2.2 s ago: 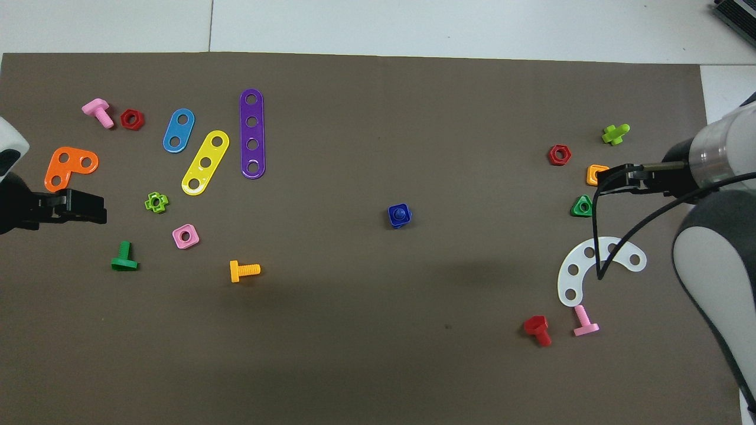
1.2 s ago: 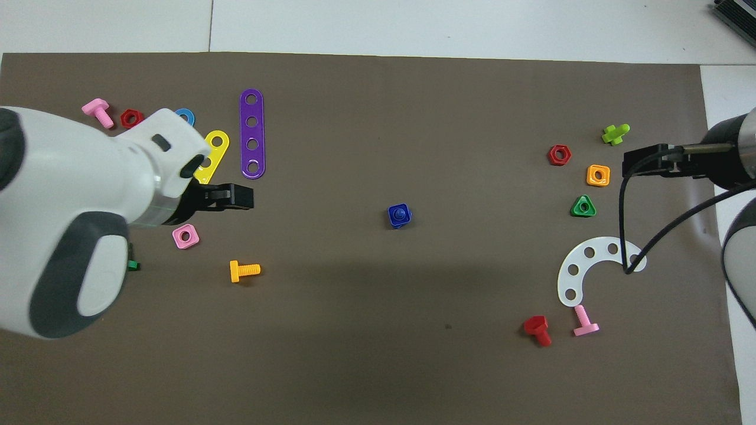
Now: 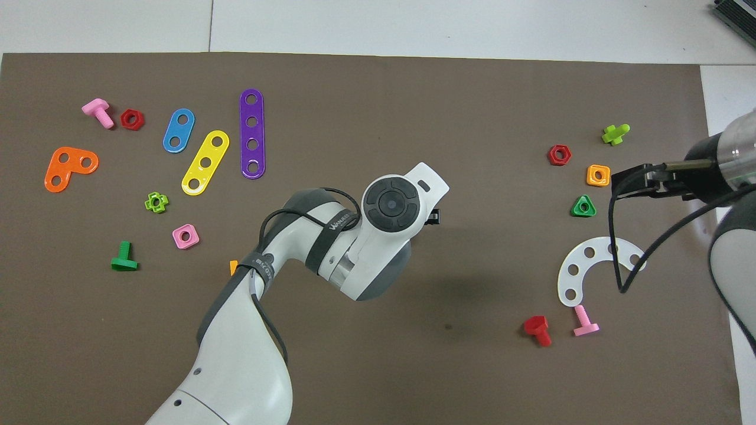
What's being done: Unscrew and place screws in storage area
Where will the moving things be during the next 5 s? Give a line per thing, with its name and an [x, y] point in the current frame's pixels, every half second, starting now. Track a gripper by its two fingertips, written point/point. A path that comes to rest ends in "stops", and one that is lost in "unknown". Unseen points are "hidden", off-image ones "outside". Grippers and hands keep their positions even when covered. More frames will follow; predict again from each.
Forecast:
blue square nut: hidden hidden hidden hidden [290, 172] [237, 192] [234, 202] stops
blue triangular-head screw: hidden hidden hidden hidden [396, 215] [396, 215] [396, 215] [396, 215] [396, 215] [400, 215] [433, 212]
robot's left gripper: [421, 219]/[385, 219] [410, 217]/[385, 217] [407, 216]/[387, 216] [399, 200]/[377, 201] [300, 166]/[277, 170] [238, 193]/[217, 193] [229, 186]/[186, 189] [110, 195]/[63, 202] [81, 198]/[26, 202] [79, 185]/[17, 186] [81, 193]/[20, 194]
robot's right gripper: [683, 193]/[617, 193] [667, 196]/[603, 197] [666, 196]/[603, 197] [666, 196]/[603, 197] [664, 196]/[601, 197] [604, 191]/[544, 192] [500, 180]/[450, 184] [429, 192]/[387, 196] [419, 205]/[387, 208] [406, 206]/[396, 207] [449, 198]/[440, 198]

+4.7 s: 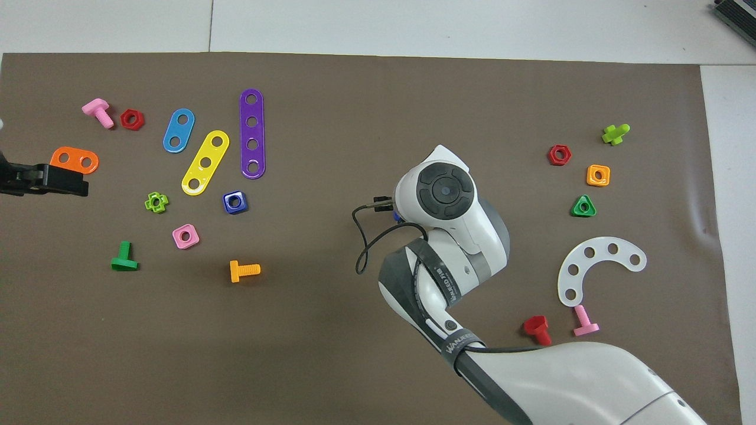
blue triangular-head screw: [403, 214] [450, 210] [524, 215] [536, 215] stops
robot's left gripper: [80, 187]/[19, 188] [81, 195]/[20, 195] [77, 189]/[12, 186] [64, 179]/outside [43, 183]/outside stops
robot's right gripper: [409, 201]/[401, 202] [481, 203]/[472, 203] [530, 208]/[521, 207] [543, 207]/[535, 207] [561, 204]/[532, 203] [605, 170]/[555, 167] [653, 158]/[592, 154] [656, 185]/[591, 183] [659, 190]/[595, 189] [661, 209]/[597, 208] [662, 204]/[598, 203]

